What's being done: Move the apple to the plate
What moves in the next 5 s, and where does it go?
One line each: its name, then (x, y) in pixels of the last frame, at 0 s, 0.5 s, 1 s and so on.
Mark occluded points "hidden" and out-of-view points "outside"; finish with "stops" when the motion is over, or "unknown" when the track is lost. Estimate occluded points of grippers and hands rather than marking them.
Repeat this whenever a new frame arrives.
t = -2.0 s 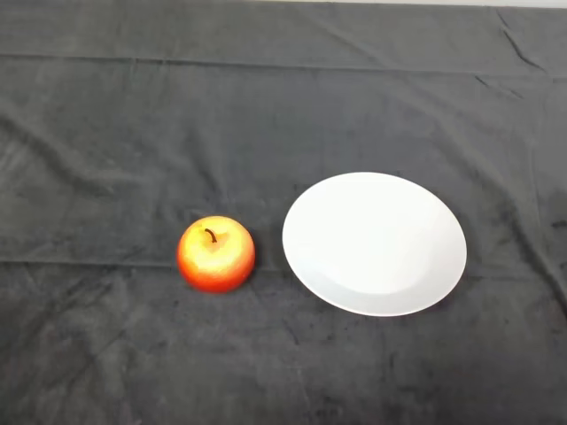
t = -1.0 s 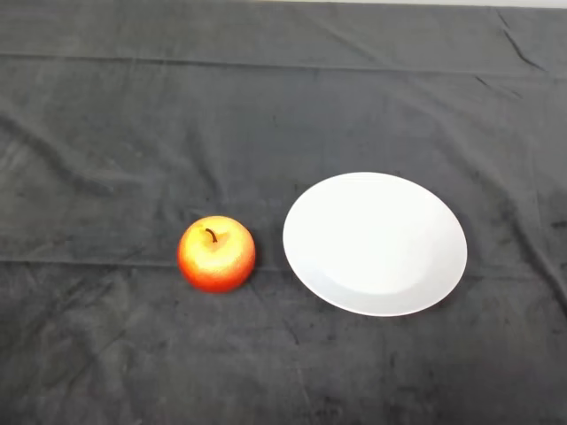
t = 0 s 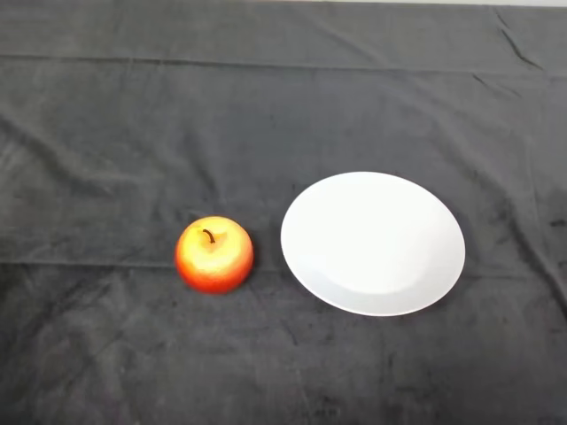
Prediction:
red and yellow apple: (215, 254) (215, 254) (215, 254) (215, 254) (216, 251) (233, 243) (267, 182) (330, 205) (372, 246) (377, 247) (368, 256)
robot's left hand: outside outside (92, 217) (147, 228) (211, 234) (257, 248) (291, 192) (353, 217) (390, 260) (395, 253) (369, 239)

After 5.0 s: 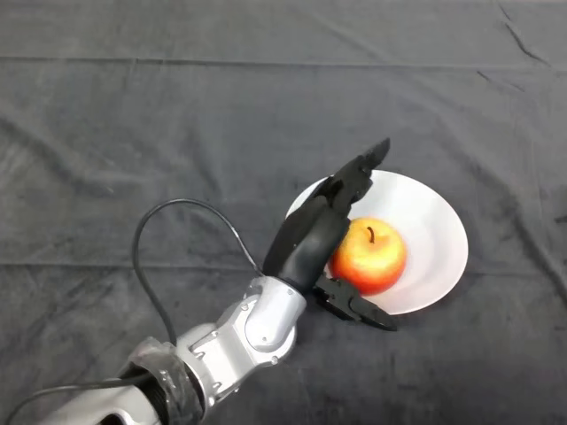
robot's left hand: (369, 239) (296, 175) (152, 159) outside outside outside outside outside stops

